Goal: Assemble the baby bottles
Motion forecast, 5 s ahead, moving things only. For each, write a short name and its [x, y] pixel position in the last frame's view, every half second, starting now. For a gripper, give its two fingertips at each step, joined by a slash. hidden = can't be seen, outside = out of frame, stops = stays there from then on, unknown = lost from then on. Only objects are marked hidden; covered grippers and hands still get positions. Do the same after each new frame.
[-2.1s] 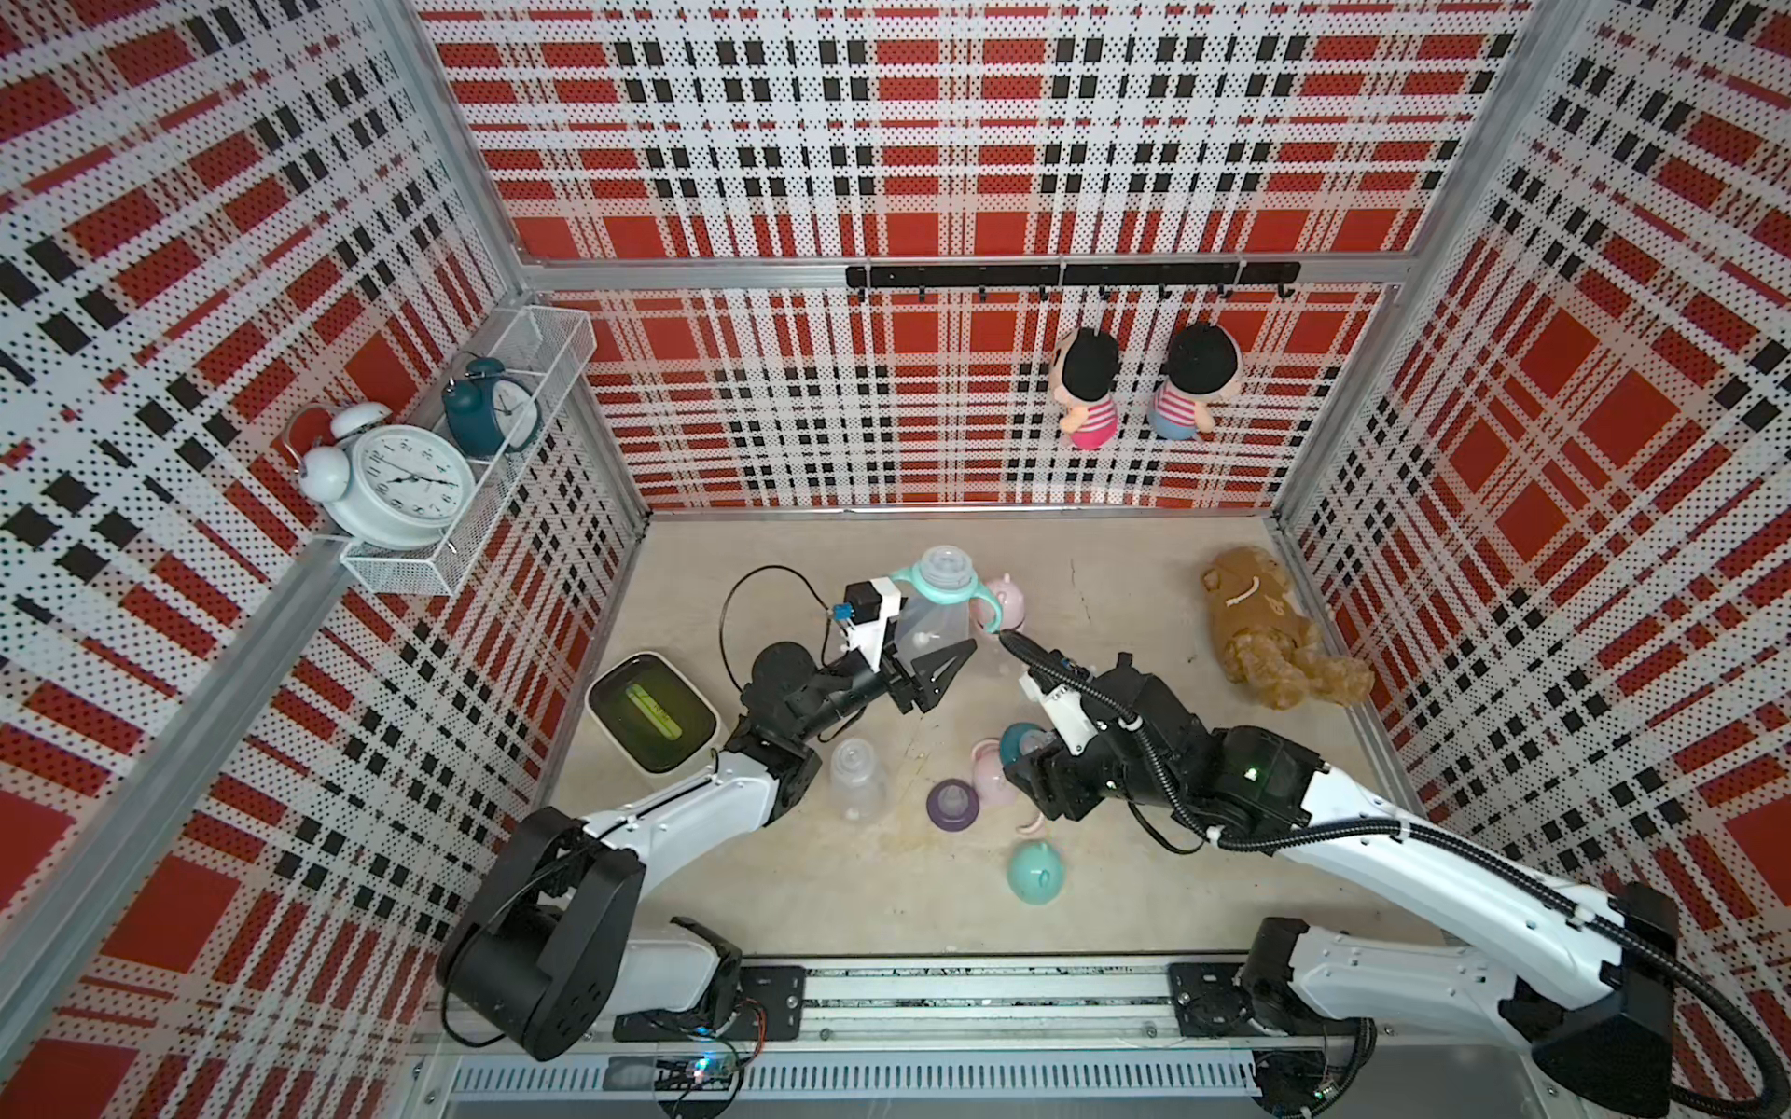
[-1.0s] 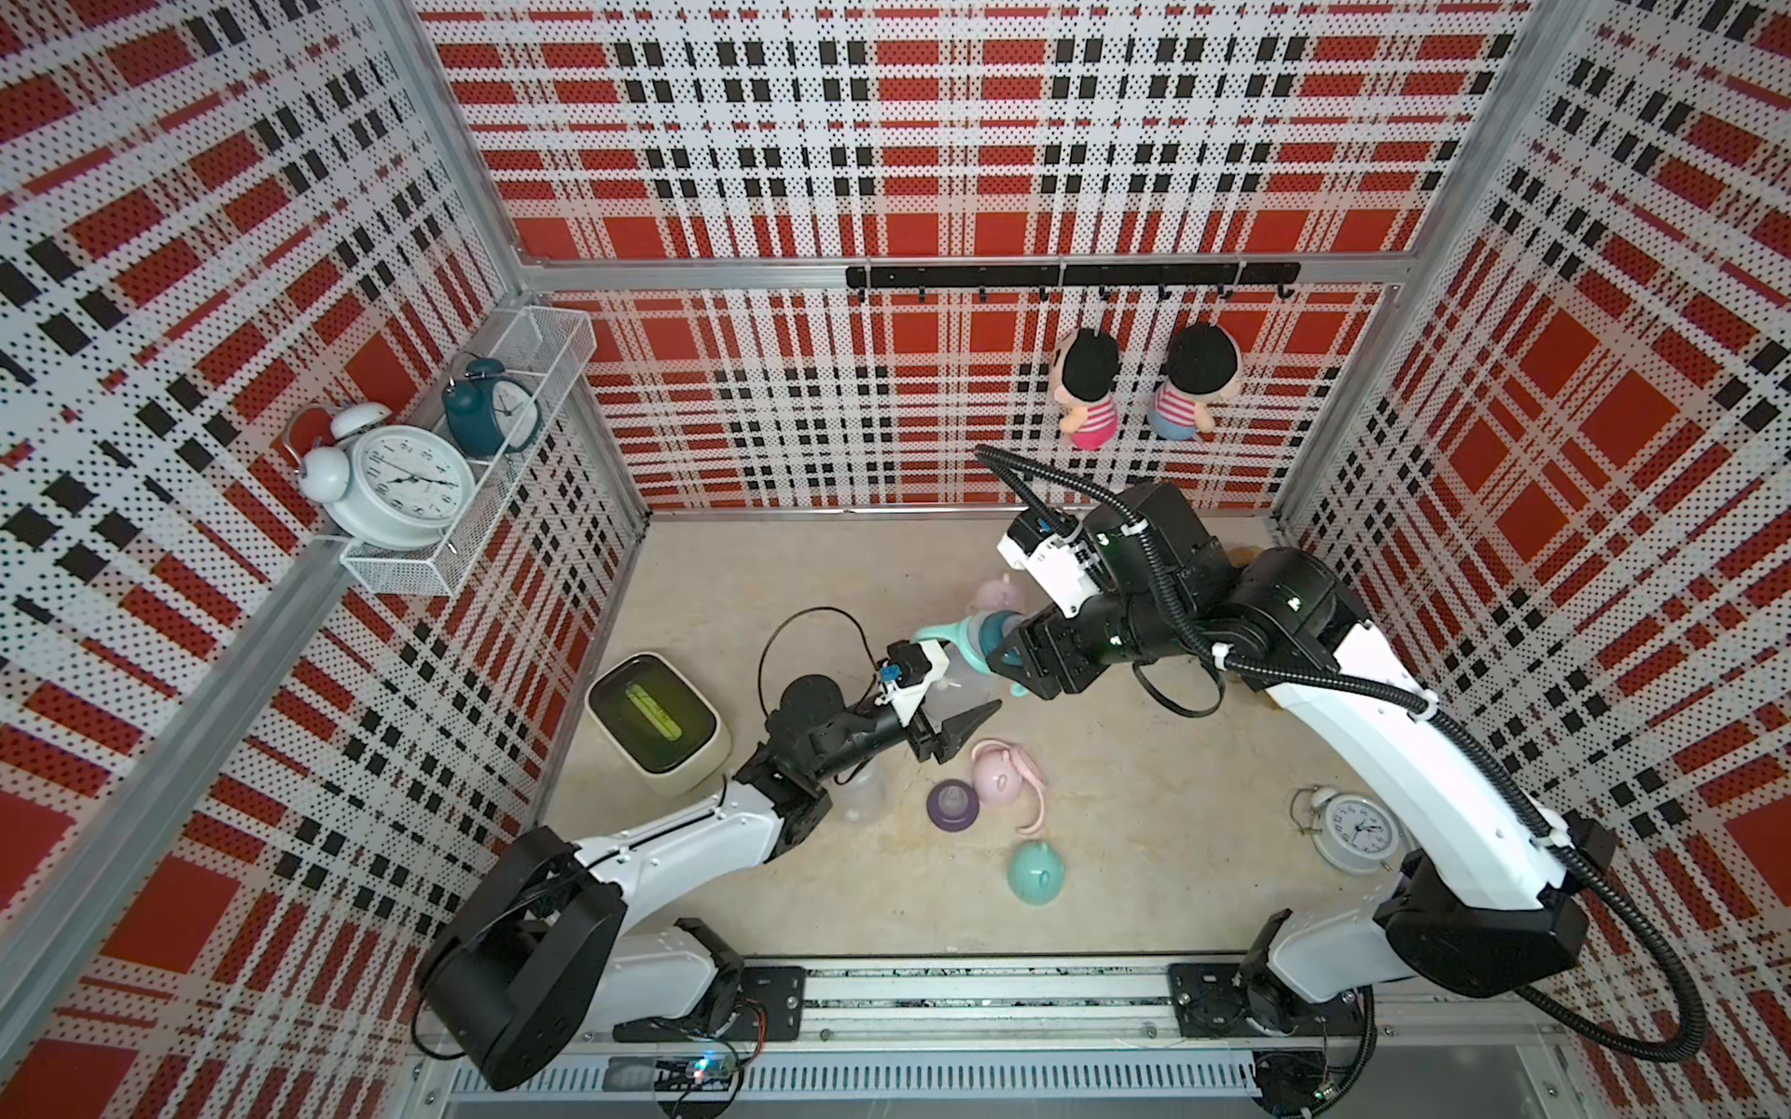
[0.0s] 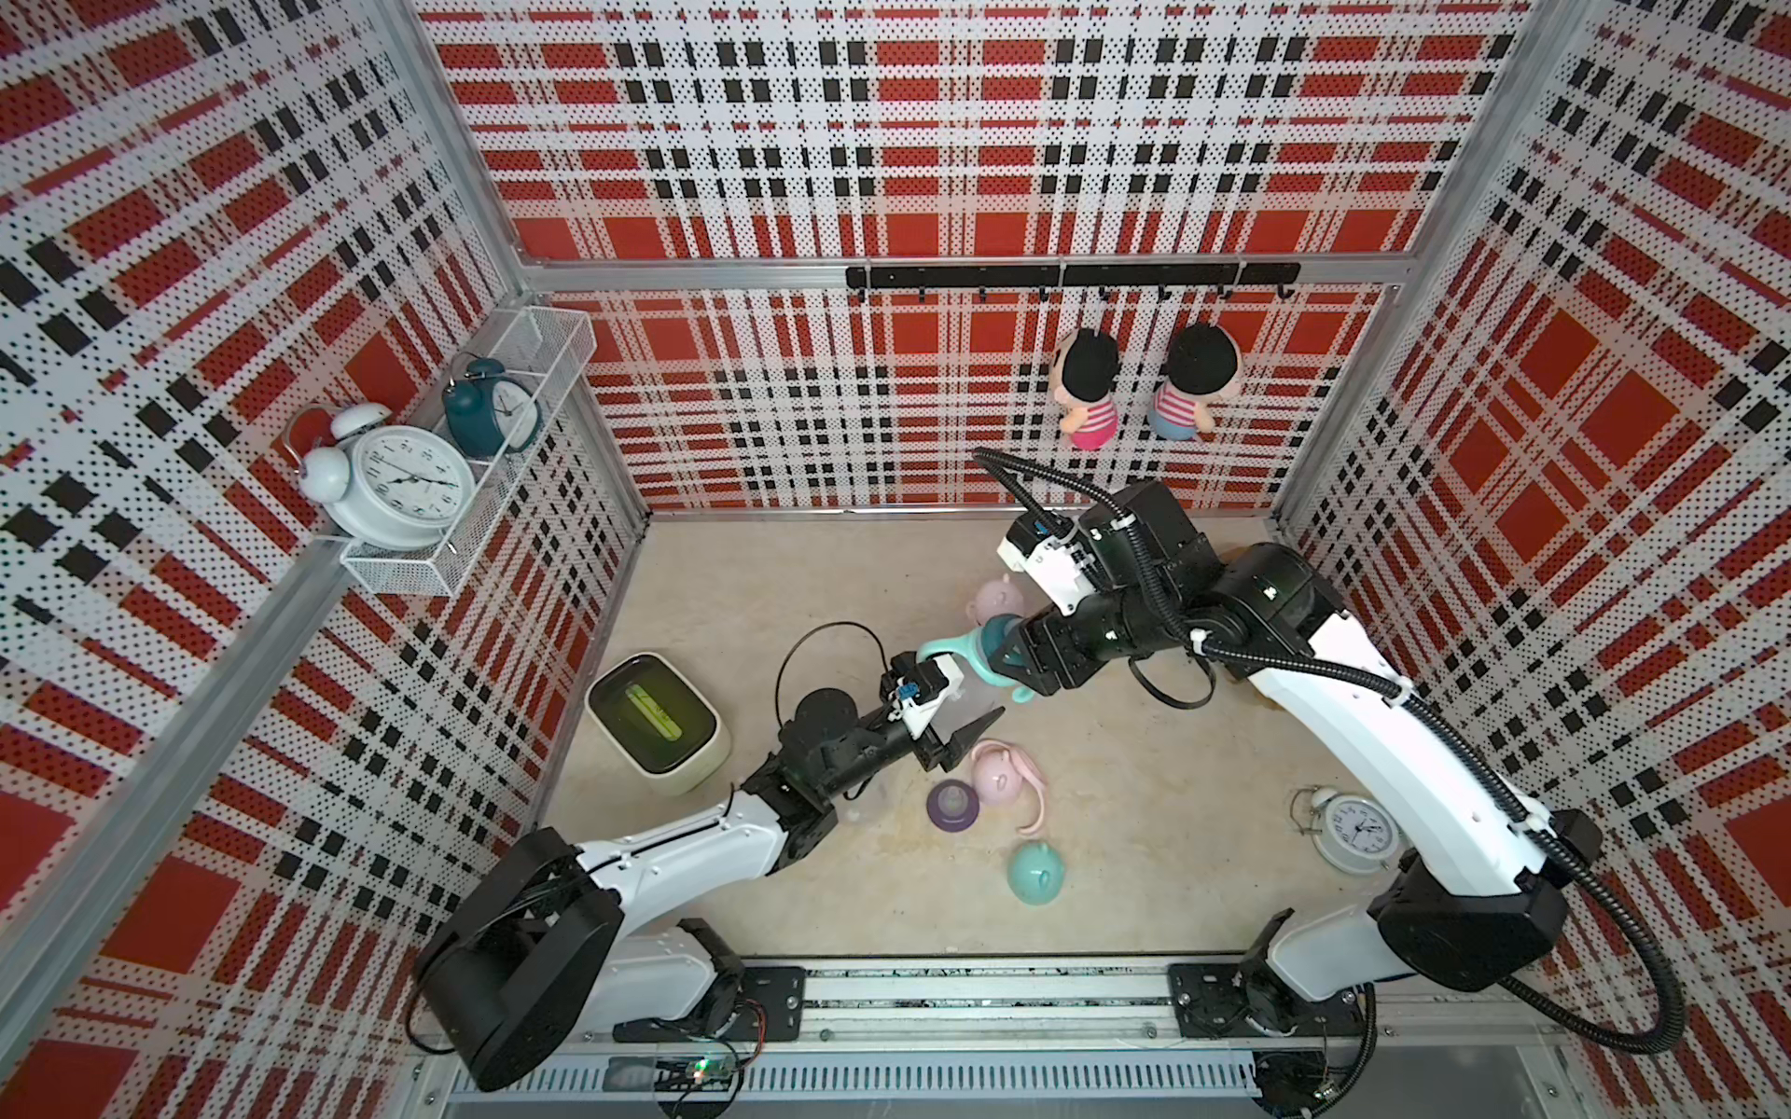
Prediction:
robot's right gripper: [994, 663]/[1034, 634] [991, 662]/[1030, 633] [989, 665]/[1031, 644] [987, 646]/[1038, 654] [975, 610]/[1046, 624] [995, 641]/[1060, 638] [1012, 667]/[1058, 630] [991, 663]/[1027, 609] [972, 651]/[1004, 597] stops

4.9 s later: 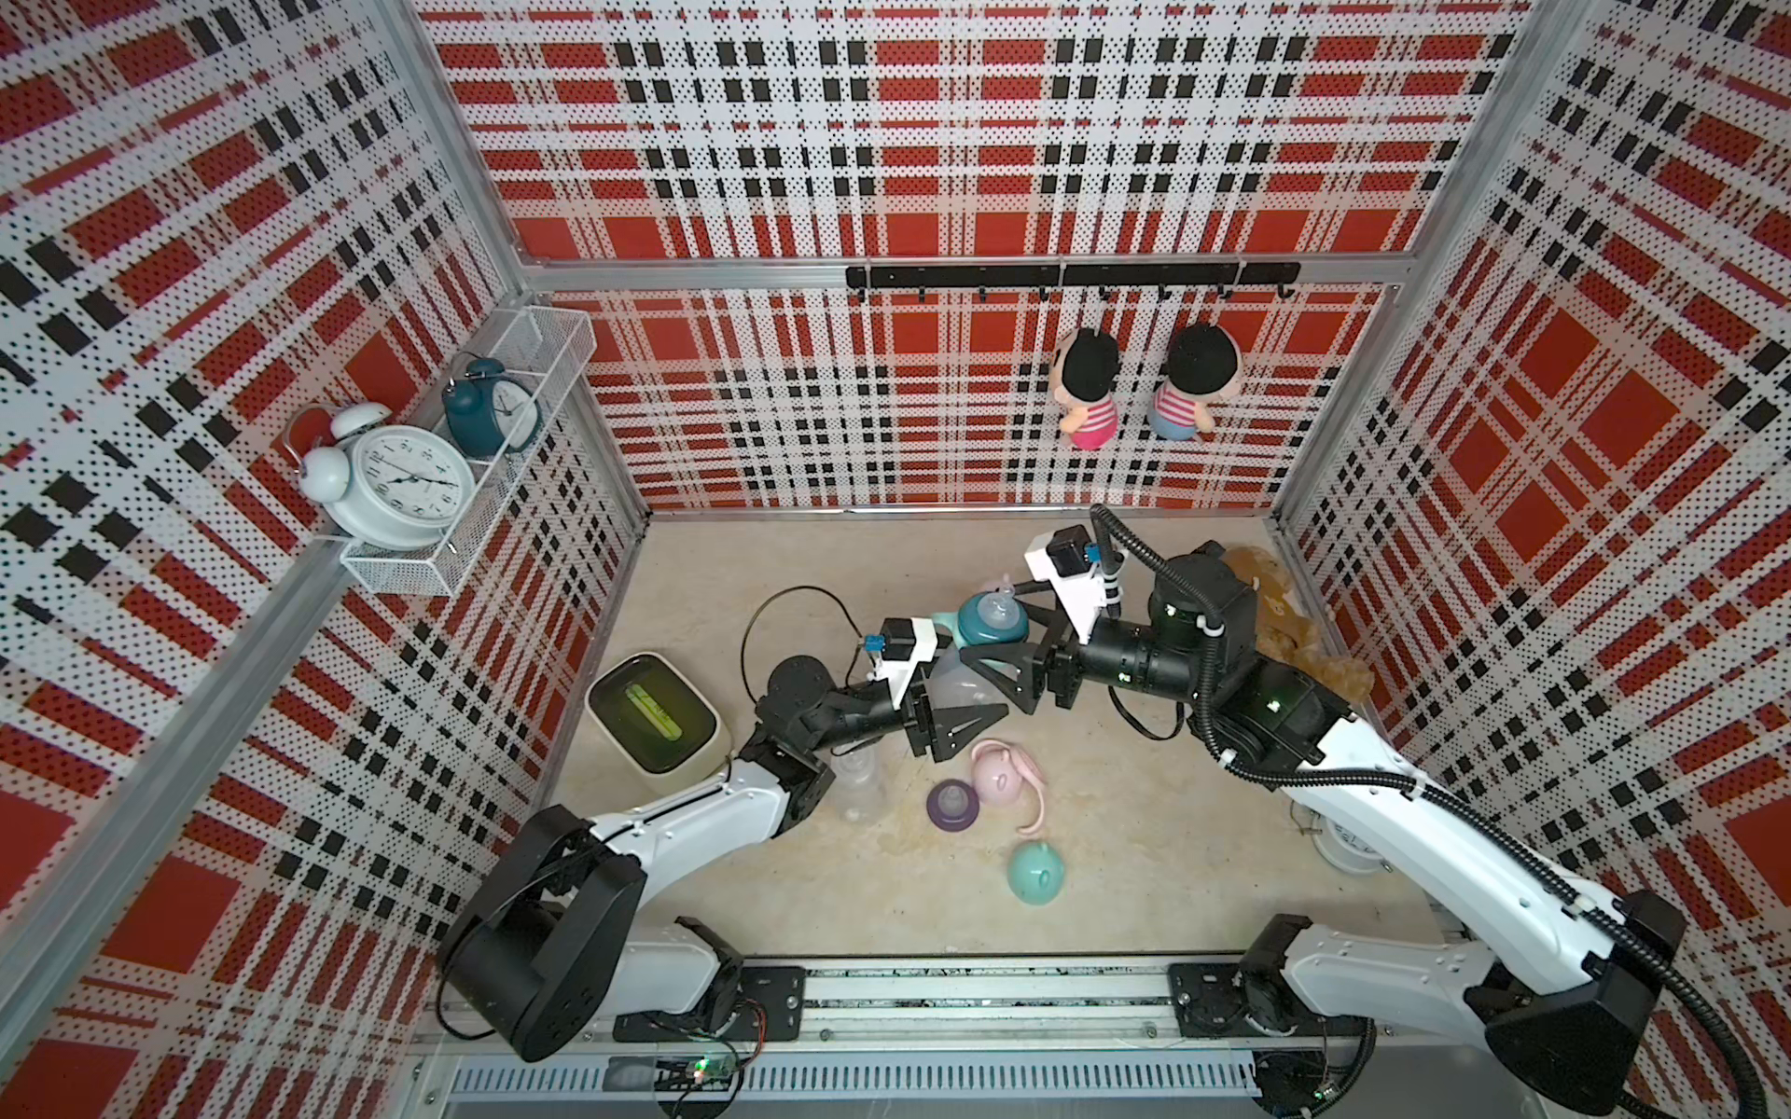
clear bottle with teal handles: [968, 663] [968, 660] [968, 649] [955, 635] [945, 623] [965, 648] [976, 664] [978, 665] [980, 664] [982, 658] [976, 647]
dark teal nipple collar: [991, 621] [993, 618] [996, 604] [978, 588] [965, 576] [987, 605] [998, 624] [1002, 625] [1005, 623] [1007, 614] [998, 599]
robot's left gripper: [986, 648]/[1005, 706] [986, 649]/[1005, 707] [979, 637]/[1005, 692] [960, 617]/[1008, 659] [944, 609]/[994, 647] [975, 635]/[1002, 689] [997, 659]/[1011, 718] [998, 660]/[1011, 718] [999, 661]/[1013, 718] [993, 647]/[1017, 701] [983, 629]/[1029, 675]
robot's right gripper: [962, 654]/[996, 597] [965, 641]/[994, 595] [968, 626]/[1000, 587] [948, 591]/[1000, 575] [935, 603]/[1007, 586] [998, 631]/[1042, 585] [984, 654]/[1015, 604] [976, 650]/[1006, 603] [979, 638]/[1006, 598] [979, 630]/[1009, 593] [960, 596]/[1014, 579]

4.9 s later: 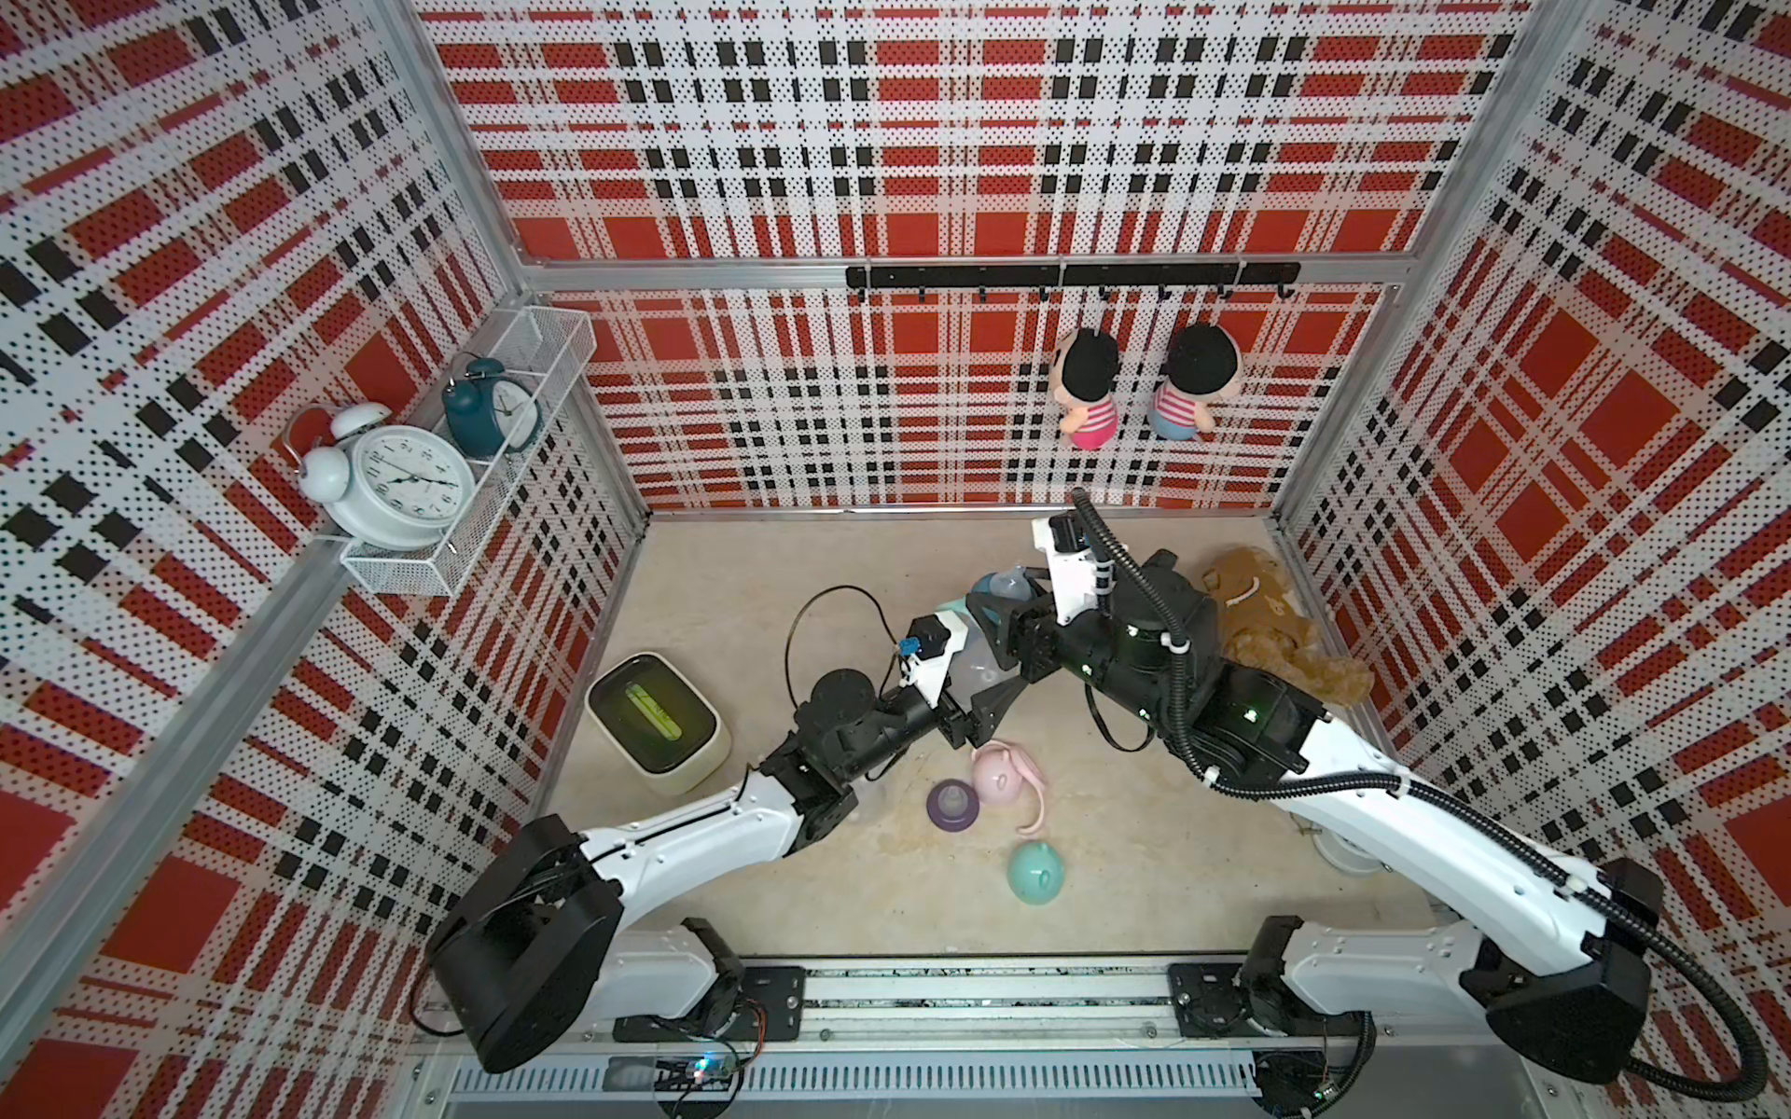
clear bottle with teal handles: [977, 646] [974, 649] [960, 646] [972, 665] [982, 677] [1013, 666] [1080, 691] stops
dark teal nipple collar: [999, 599] [996, 601] [982, 604] [994, 622] [1005, 632] [1030, 629] [1086, 663] [1080, 663] stops
robot's left gripper: [984, 629]/[1027, 676] [976, 627]/[1023, 671] [973, 630]/[1006, 684] [991, 650]/[1014, 710] [1000, 660]/[1022, 719] [987, 639]/[1021, 705] [947, 616]/[995, 663] stops
robot's right gripper: [965, 602]/[1014, 580] [948, 599]/[1021, 585] [978, 649]/[1034, 604] [964, 668]/[1015, 621] [967, 657]/[1006, 621] [994, 651]/[1040, 620] [1060, 675]/[1111, 659] [1056, 673]/[1103, 660] [1045, 664]/[1092, 651] stops

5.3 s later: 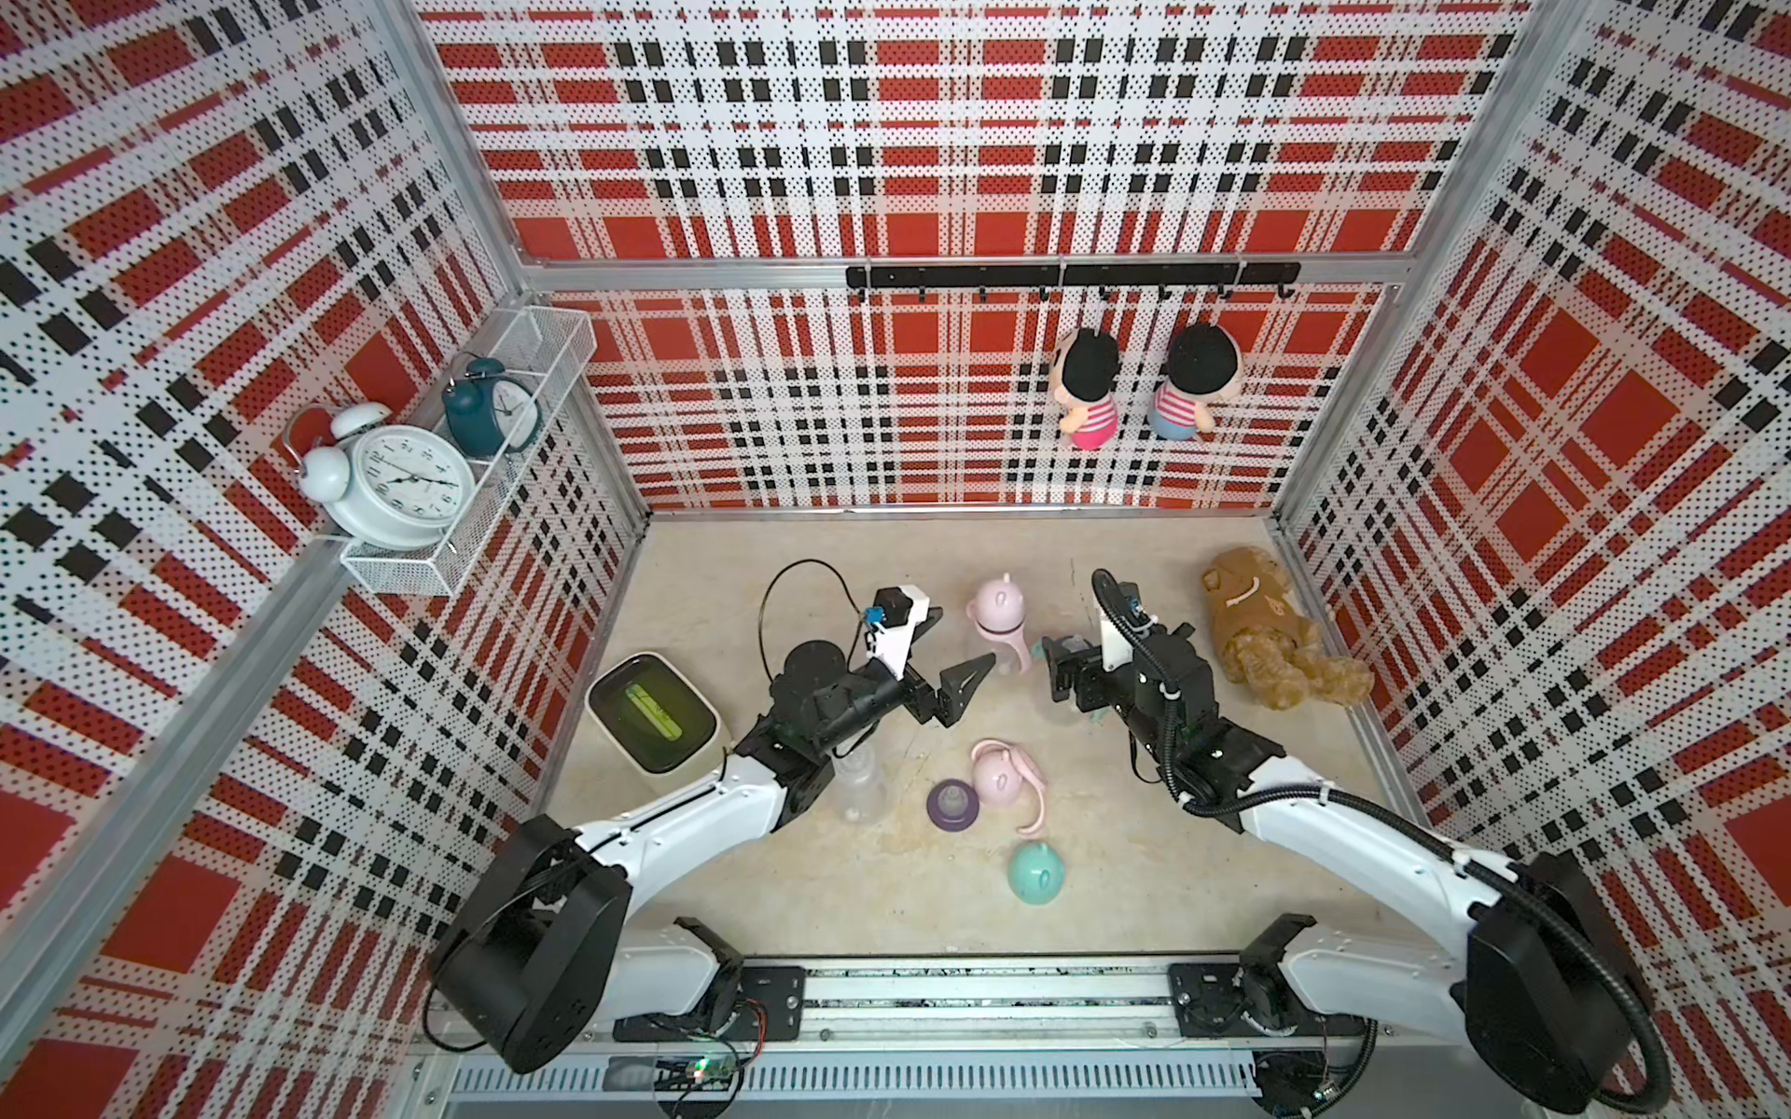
teal dome cap: [1035, 870] [1035, 870] [1035, 870] [1035, 870] [1035, 870] [1039, 855] [1063, 770] [1080, 680] [1079, 647] stops
robot's right gripper: [1046, 640]/[1117, 623] [1014, 726]/[1078, 698] [1006, 856]/[1063, 820] [1009, 887]/[1061, 855] [1011, 887]/[1058, 858] [1015, 876]/[1061, 849] [1030, 765]/[1081, 747] [1059, 673]/[1113, 660] [1060, 648]/[1112, 633] stops

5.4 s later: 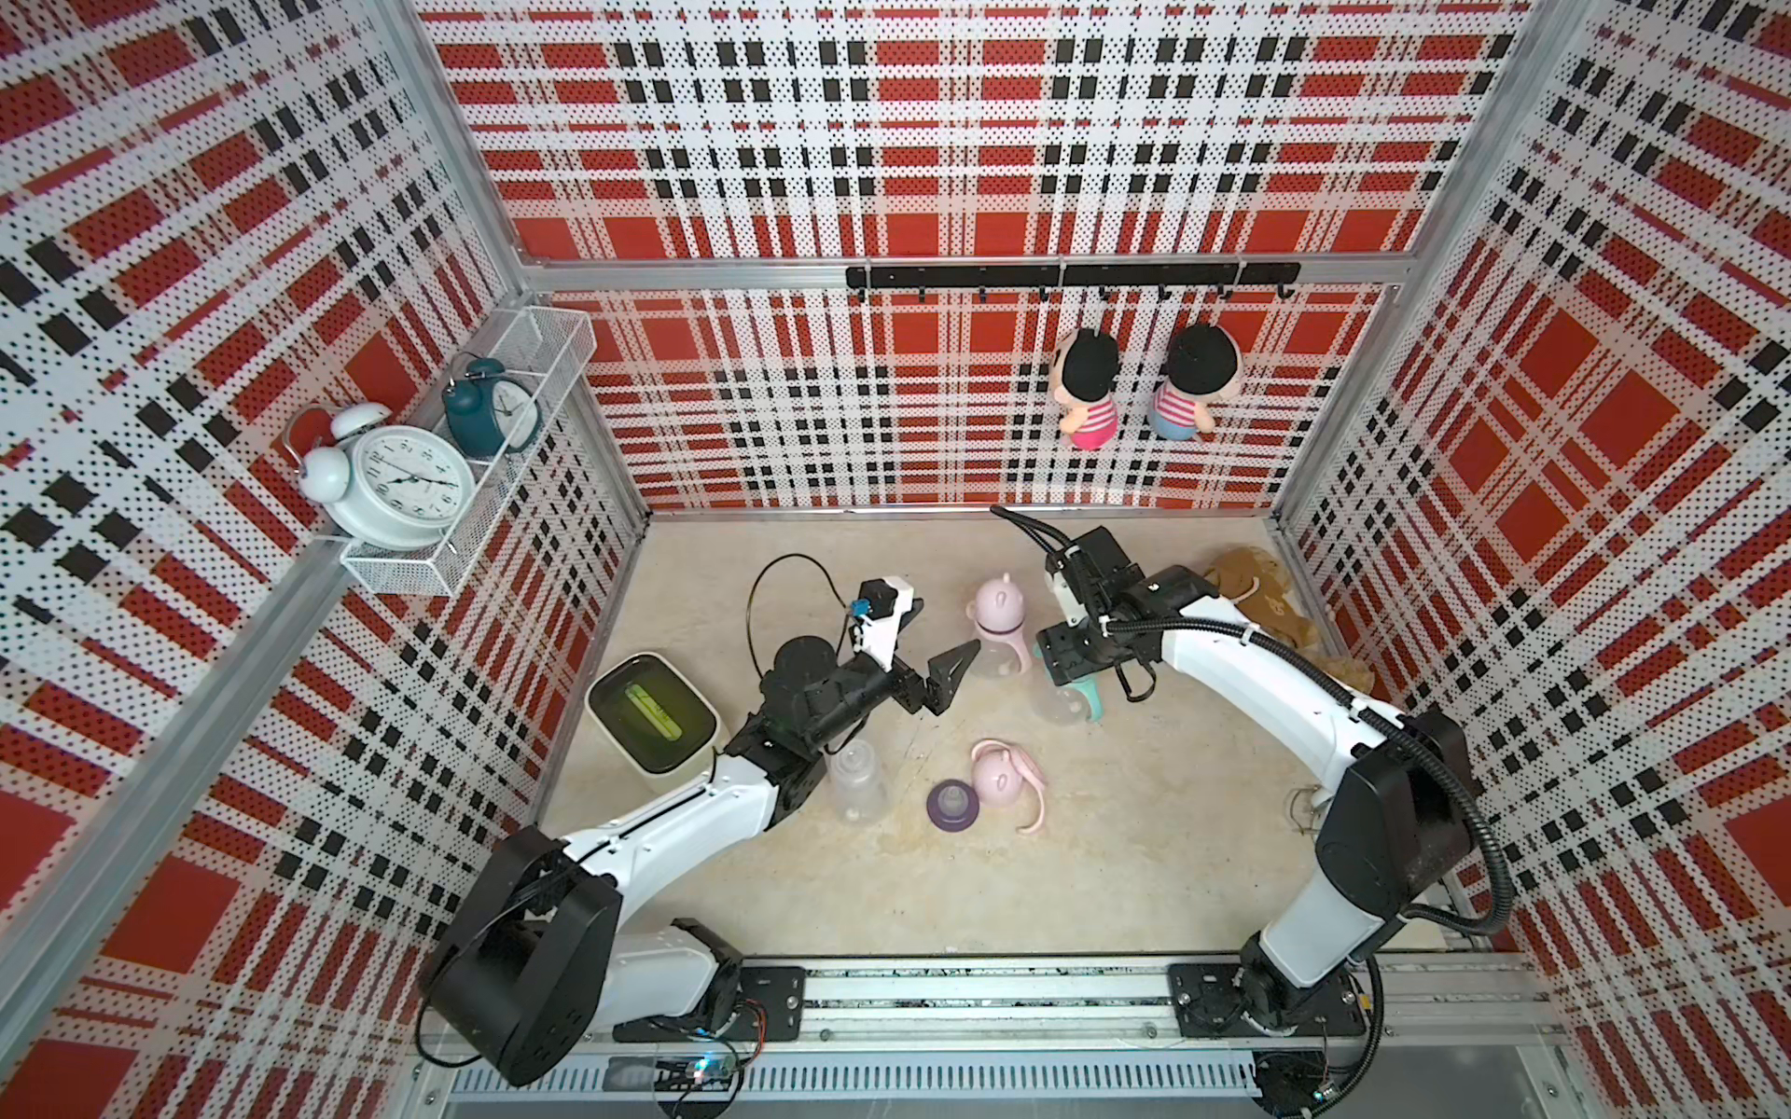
robot's left gripper: [924, 604]/[977, 645] [923, 603]/[977, 645] [922, 602]/[976, 644] [921, 601]/[976, 644] [921, 601]/[975, 643] [921, 601]/[975, 644] [920, 603]/[974, 644] [886, 574]/[945, 600] [827, 579]/[890, 581] [793, 590]/[858, 580] [779, 591]/[845, 579]
robot's right gripper: [1051, 661]/[1100, 643] [1050, 661]/[1099, 643] [1051, 663]/[1100, 645] [1051, 679]/[1101, 661] [1050, 679]/[1102, 659] [1048, 675]/[1104, 653] [1050, 658]/[1115, 635] [1025, 664]/[1092, 630] [929, 779]/[980, 719] [869, 799]/[915, 737] [835, 803]/[874, 744]

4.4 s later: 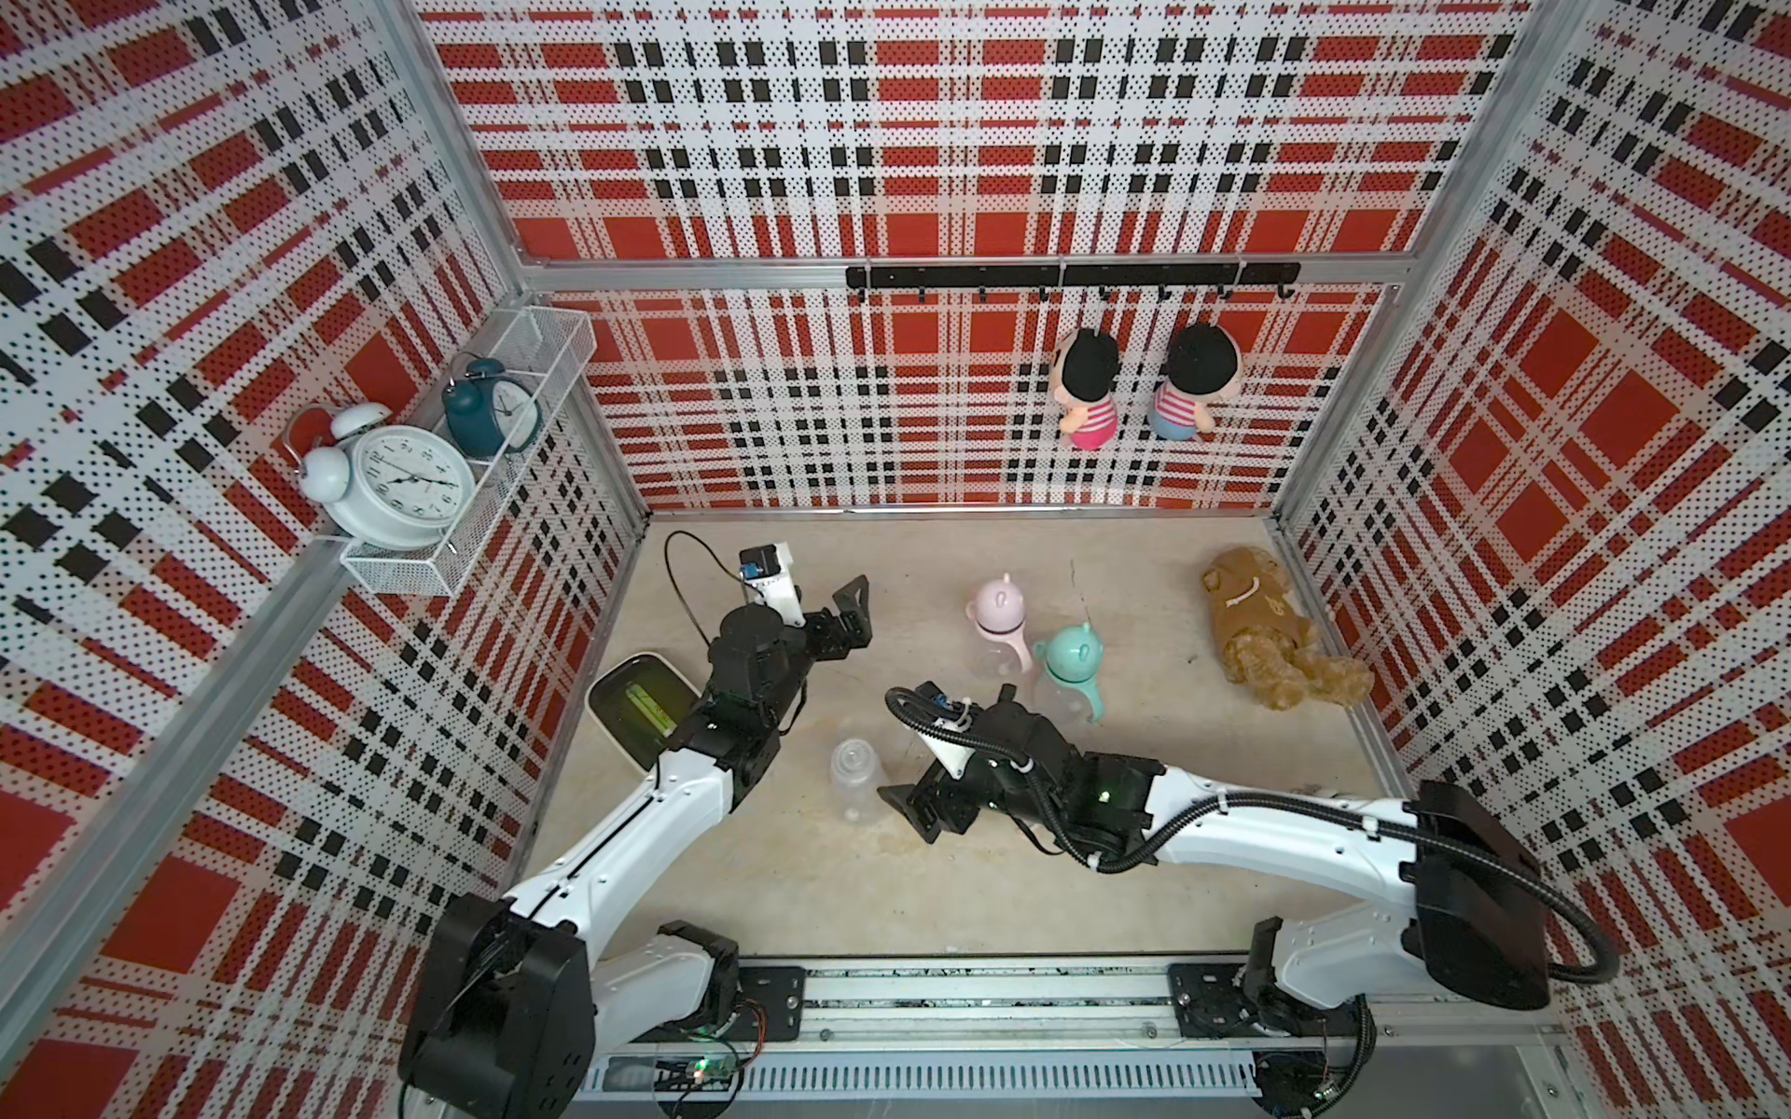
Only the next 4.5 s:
plain clear bottle: [856, 778] [856, 778] [856, 778] [864, 771] [917, 745] [963, 713] [1005, 679] stops
robot's left gripper: [799, 589]/[864, 581] [783, 591]/[849, 580] [776, 588]/[841, 575] [781, 594]/[846, 583] [817, 589]/[875, 591] [899, 610]/[949, 647] [965, 664]/[1001, 726] [1000, 665]/[1026, 730] [1009, 661]/[1032, 723] [1007, 661]/[1026, 713]
robot's right gripper: [881, 793]/[928, 731] [844, 803]/[885, 742] [823, 795]/[857, 745] [827, 783]/[856, 746] [870, 752]/[903, 715] [971, 720]/[1008, 692] [1000, 664]/[1040, 640] [982, 663]/[1018, 636] [970, 667]/[1003, 640] [963, 669]/[1009, 632]

